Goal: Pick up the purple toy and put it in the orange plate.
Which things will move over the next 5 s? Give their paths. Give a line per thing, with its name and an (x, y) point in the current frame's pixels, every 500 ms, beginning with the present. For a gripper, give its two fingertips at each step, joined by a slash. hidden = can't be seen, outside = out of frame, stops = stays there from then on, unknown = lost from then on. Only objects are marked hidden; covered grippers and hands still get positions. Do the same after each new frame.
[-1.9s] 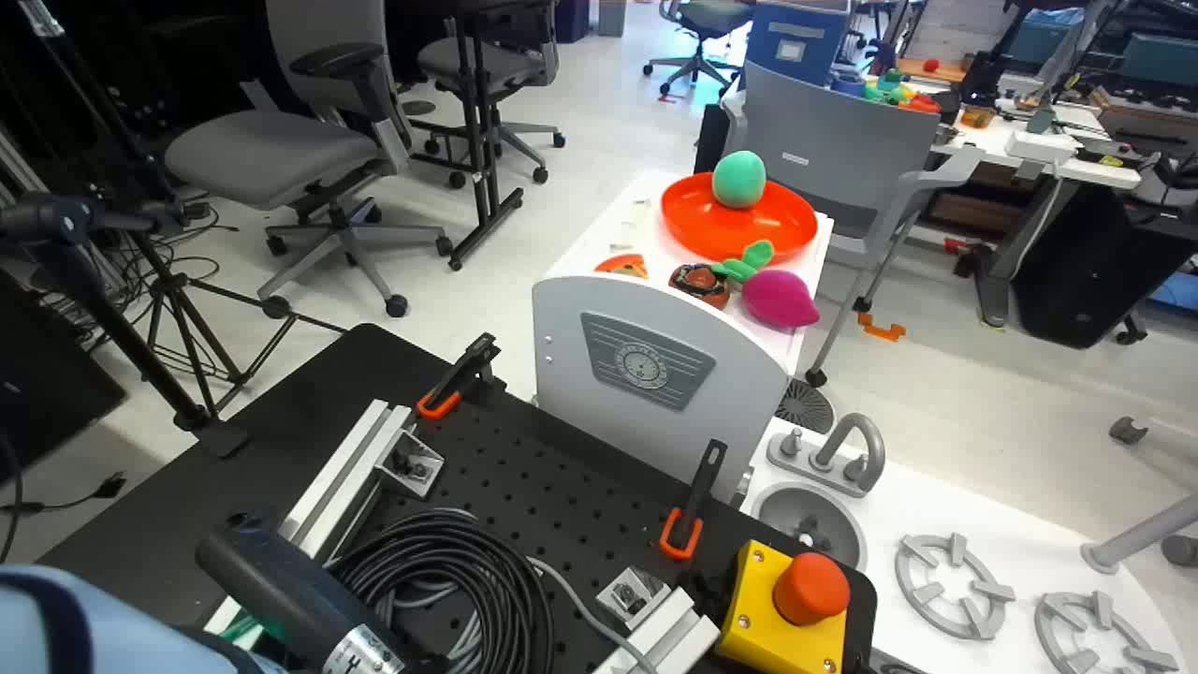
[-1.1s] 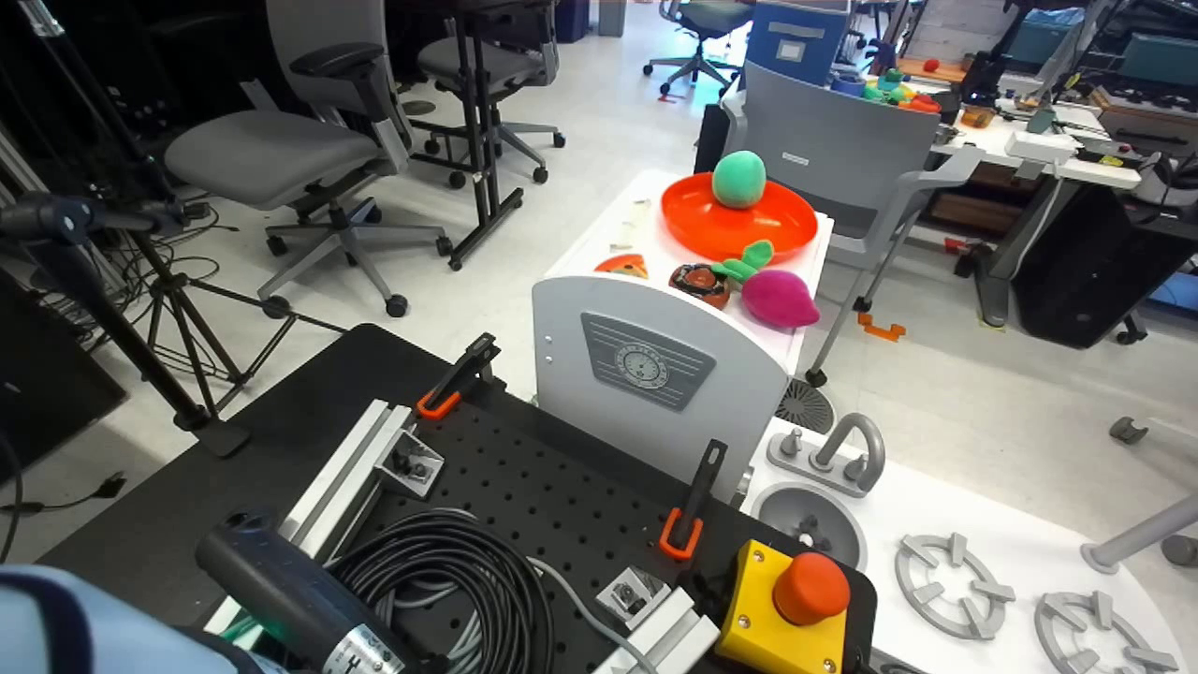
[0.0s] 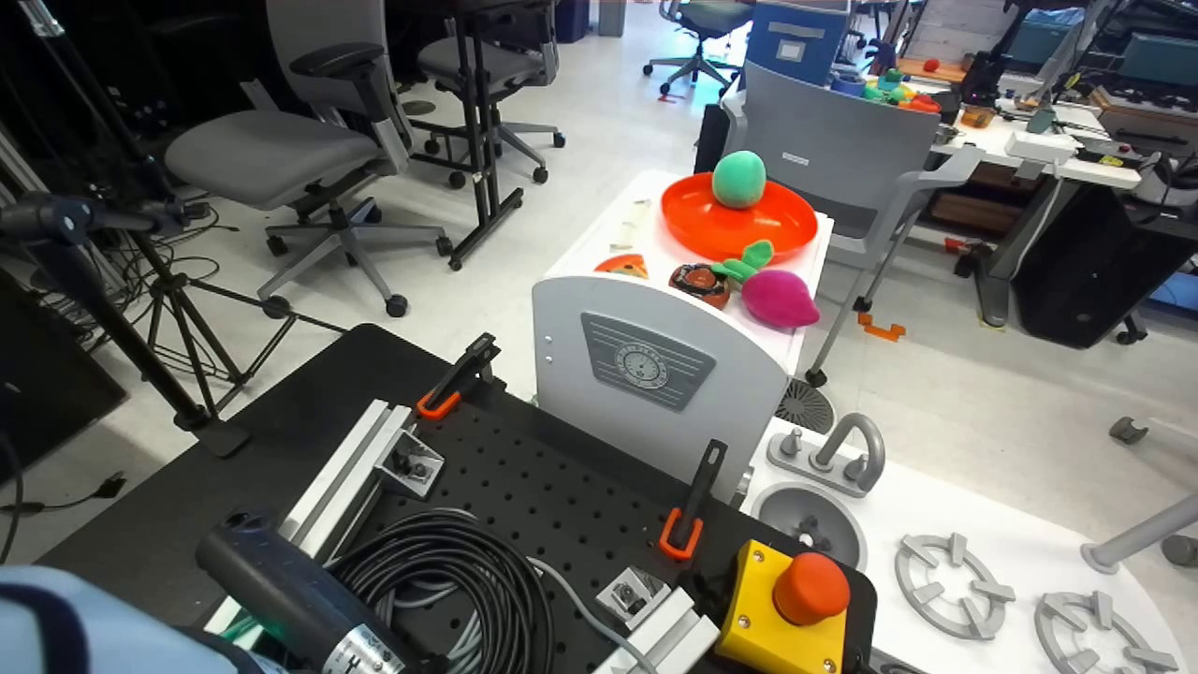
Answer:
gripper: outside outside outside outside outside outside outside outside outside (952, 54)/(832, 39) (943, 65)/(833, 43)

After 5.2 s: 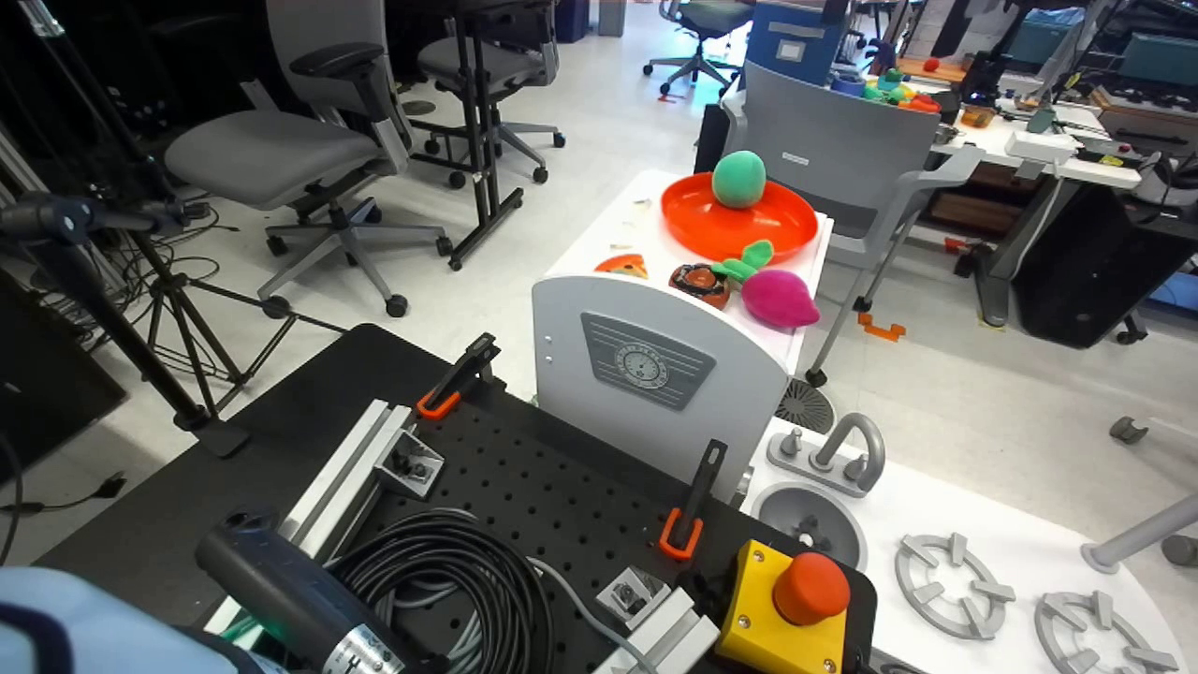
gripper: (939, 56)/(836, 29) (940, 52)/(842, 21) (948, 24)/(832, 4) (932, 21)/(813, 4) (922, 32)/(806, 14) (913, 34)/(807, 14) (904, 37)/(801, 14) (894, 73)/(791, 48) (893, 100)/(788, 74) (891, 107)/(787, 82) (889, 126)/(780, 103)

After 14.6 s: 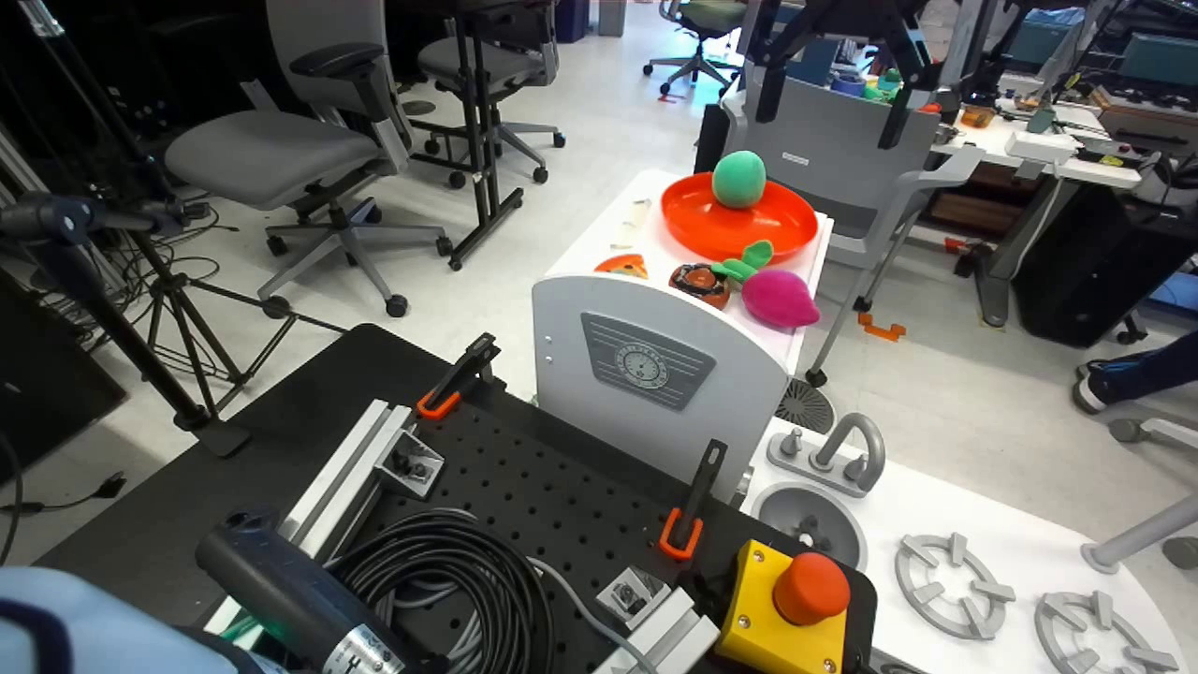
gripper: (884, 147)/(771, 125) (880, 150)/(772, 126) (869, 175)/(763, 148) (874, 191)/(769, 164) (897, 210)/(790, 183) (882, 213)/(783, 182) (842, 208)/(760, 161) (845, 201)/(764, 151) (832, 230)/(749, 178) (834, 238)/(749, 185) (867, 252)/(776, 198)

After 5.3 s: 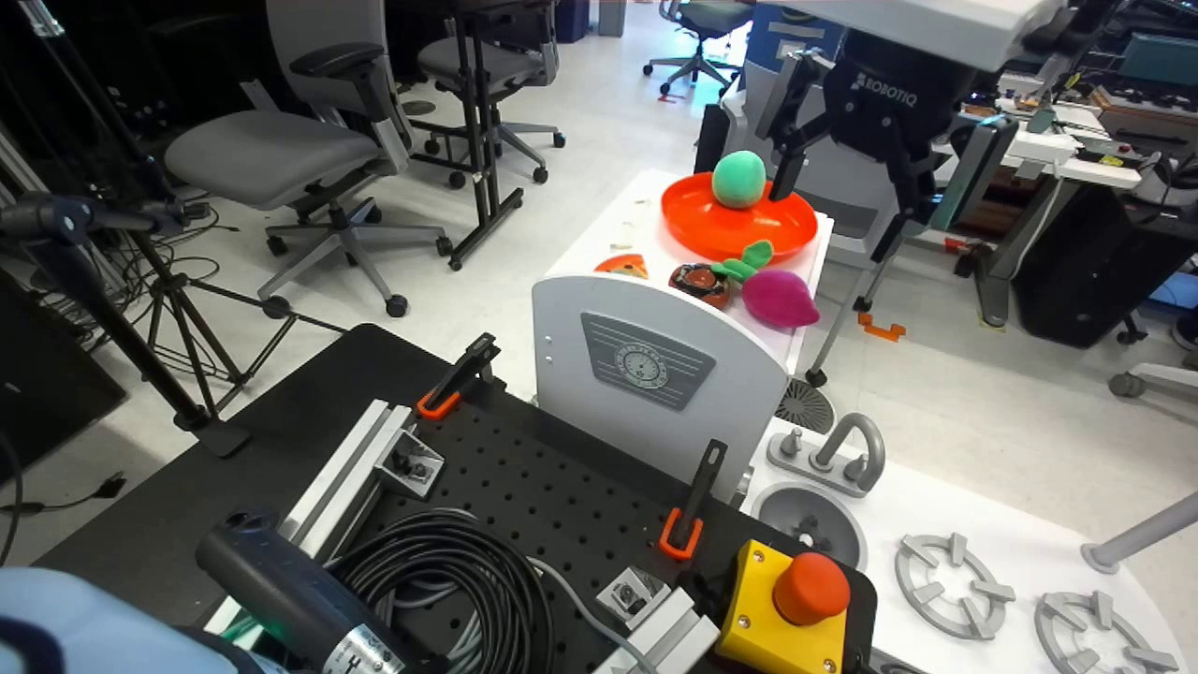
gripper: (877, 256)/(782, 204) (875, 257)/(782, 204) (871, 264)/(780, 210) (857, 287)/(770, 232) (854, 299)/(767, 245) (861, 310)/(771, 259) (863, 312)/(773, 261) (861, 312)/(771, 262) (860, 307)/(773, 259) (839, 306)/(757, 263) (814, 297)/(738, 257)

